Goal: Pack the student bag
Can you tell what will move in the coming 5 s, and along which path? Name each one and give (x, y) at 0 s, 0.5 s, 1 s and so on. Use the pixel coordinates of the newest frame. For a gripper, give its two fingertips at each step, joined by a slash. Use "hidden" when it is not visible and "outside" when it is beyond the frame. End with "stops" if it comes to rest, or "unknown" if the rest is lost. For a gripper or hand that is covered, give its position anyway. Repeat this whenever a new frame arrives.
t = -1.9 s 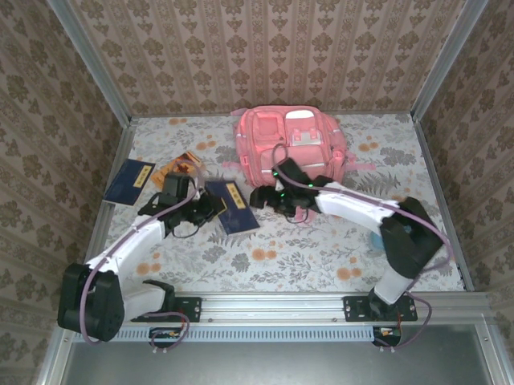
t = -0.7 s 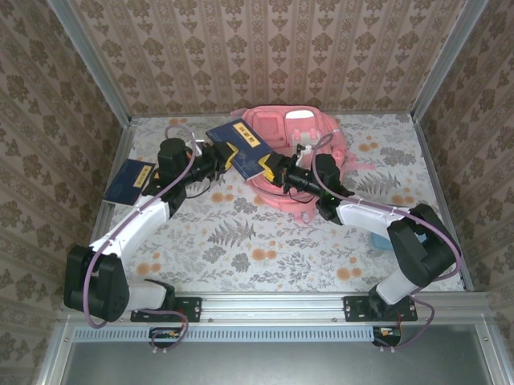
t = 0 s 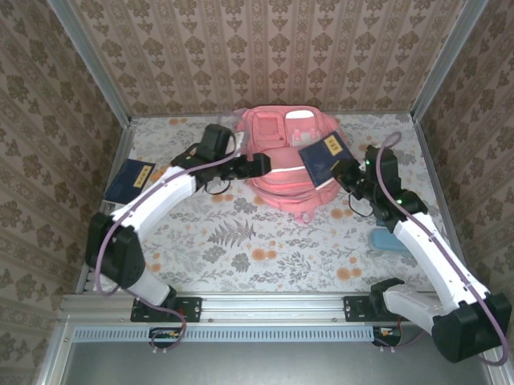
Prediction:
navy book with yellow label: (328, 160) (352, 180) (349, 184) (355, 187) (352, 181) (330, 176) (317, 169) (307, 163) (300, 157) hidden hidden
robot's left gripper: (247, 170)/(269, 167) (277, 165)/(292, 179) (286, 175)/(292, 186) (288, 173)/(288, 174) (291, 143)/(291, 144) (294, 137)/(294, 137) (294, 140)/(295, 140) (293, 138)/(294, 138) (290, 136)/(290, 136) (285, 146)/(289, 148) (203, 149)/(230, 147)
robot's right gripper: (334, 168)/(335, 169) (357, 186)/(358, 188) (355, 190)/(356, 192) (358, 192)/(359, 194) (363, 191)/(364, 193) (340, 186)/(341, 188) (314, 174)/(315, 176) (306, 159)/(307, 161) (311, 156)/(314, 167) (337, 180)/(341, 190) (332, 183)/(348, 201)

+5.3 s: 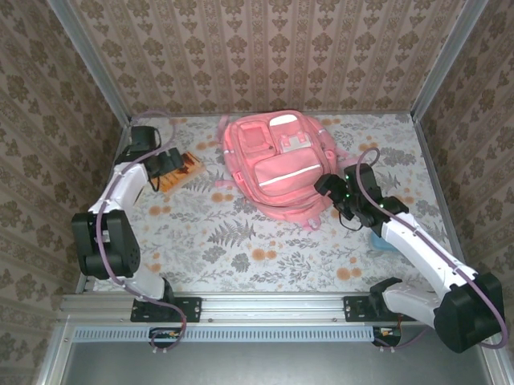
navy book with yellow label: (129, 182) (129, 182) (131, 186) (146, 208) (177, 227) (197, 233) (202, 233) (202, 233) (212, 235) (230, 238) (233, 238)
robot's left gripper: (149, 172)/(175, 161) (129, 189)/(149, 173) (131, 194)/(145, 180) (153, 213)/(166, 196) (192, 225)/(210, 212) (225, 228)/(245, 218) (177, 222)/(198, 202) (174, 242)/(192, 221) (176, 242)/(194, 220) (187, 240)/(203, 222) (205, 242)/(219, 231)
robot's right gripper: (319, 185)/(337, 201) (311, 184)/(329, 199) (309, 184)/(327, 199) (309, 184)/(326, 199) (308, 184)/(325, 199) (299, 190)/(319, 204) (239, 207)/(257, 207) (221, 221)/(229, 219) (225, 227)/(233, 224) (248, 240)/(262, 236) (246, 230)/(257, 228)

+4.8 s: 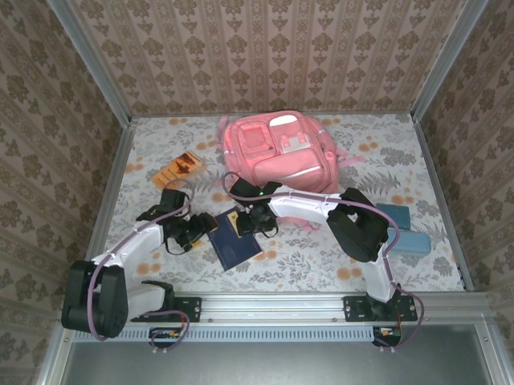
navy book with yellow label: (233, 238) (233, 238) (234, 237) (237, 233) (240, 230) (239, 228) (238, 227) (237, 215) (236, 188) (235, 162) (236, 153)
robot's left gripper: (200, 240)/(214, 228) (208, 241)/(221, 231) (211, 241)/(224, 231) (216, 230)/(226, 221) (220, 226)/(227, 219) (233, 219)/(240, 213) (233, 227)/(238, 223) (226, 220)/(227, 219) (224, 177)/(225, 176) (230, 155)/(231, 153) (228, 155)/(229, 153)
robot's right gripper: (245, 232)/(258, 229) (246, 233)/(254, 231) (246, 232)/(253, 232) (250, 230)/(257, 230) (253, 229)/(259, 229) (254, 229)/(260, 229) (252, 228)/(257, 229) (246, 220)/(261, 221) (252, 189)/(268, 201) (248, 164)/(252, 178) (254, 165)/(255, 172)

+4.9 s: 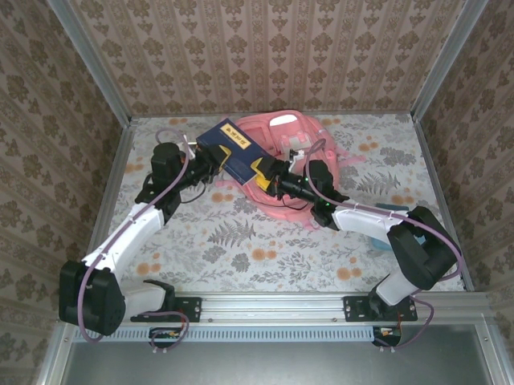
navy book with yellow label: (234, 152) (240, 158) (294, 158) (348, 176) (359, 185) (360, 190) (359, 186) (332, 182) (310, 177) (296, 168) (283, 160)
robot's left gripper: (228, 154)/(229, 152) (226, 162)/(229, 156) (219, 183)/(238, 170) (272, 170)/(291, 177) (288, 180)/(301, 190) (289, 185)/(295, 191) (288, 161)/(289, 162) (287, 141)/(288, 141) (287, 141)/(287, 141) (282, 139)/(282, 139) (271, 140)/(271, 140)
robot's right gripper: (253, 165)/(254, 174) (257, 166)/(258, 167) (308, 162)/(309, 163) (362, 184)/(363, 185) (376, 192)/(377, 193) (371, 196)/(372, 197) (371, 193)/(372, 194) (348, 186)/(349, 187) (312, 175)/(313, 176) (298, 163)/(299, 166) (290, 160)/(294, 170)

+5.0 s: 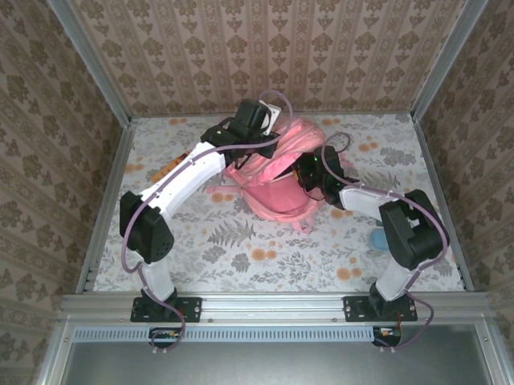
orange paperback book: (177, 172) (177, 172) (177, 172) (177, 172) (177, 173) (183, 183) (214, 219) (222, 227) (224, 229) (227, 233) (232, 236)
robot's left gripper: (271, 140)/(271, 140) (273, 148)/(273, 148) (261, 166)/(280, 169) (195, 159)/(221, 154) (171, 172)/(193, 160) (180, 188)/(200, 174) (221, 225)/(243, 213) (208, 220)/(230, 208) (195, 239)/(210, 227) (201, 235)/(213, 224) (210, 238)/(222, 229)
robot's right gripper: (290, 160)/(294, 170) (300, 185)/(303, 191) (305, 205)/(317, 215) (304, 204)/(324, 213) (299, 206)/(320, 216) (290, 199)/(310, 209) (295, 209)/(316, 218) (274, 223)/(295, 225) (238, 230)/(252, 227) (243, 238)/(255, 234) (244, 235)/(255, 232)

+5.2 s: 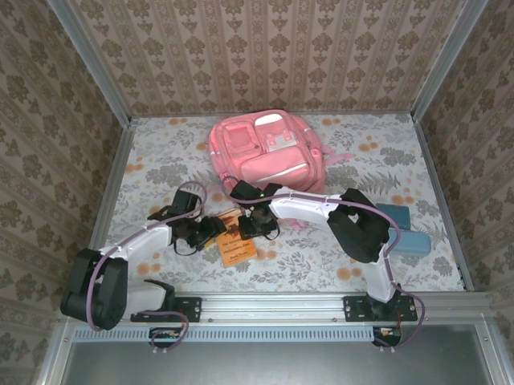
orange paperback book: (234, 237) (234, 237) (237, 235) (241, 231) (243, 223) (242, 210) (241, 197) (249, 163) (251, 150) (274, 160) (313, 169)
robot's left gripper: (213, 240)/(224, 232) (216, 242)/(230, 231) (219, 241)/(230, 231) (224, 236)/(233, 228) (233, 229)/(238, 222) (229, 225)/(232, 222) (226, 204)/(230, 202) (244, 164)/(246, 161) (245, 153)/(246, 149) (234, 171)/(247, 153) (251, 169)/(278, 172)
robot's right gripper: (247, 236)/(256, 234) (248, 235)/(254, 234) (249, 235)/(253, 235) (253, 232)/(258, 232) (254, 231)/(260, 231) (255, 229)/(266, 230) (267, 206)/(290, 210) (268, 172)/(280, 190) (263, 154)/(264, 166) (280, 164)/(282, 168) (325, 178)/(329, 181)

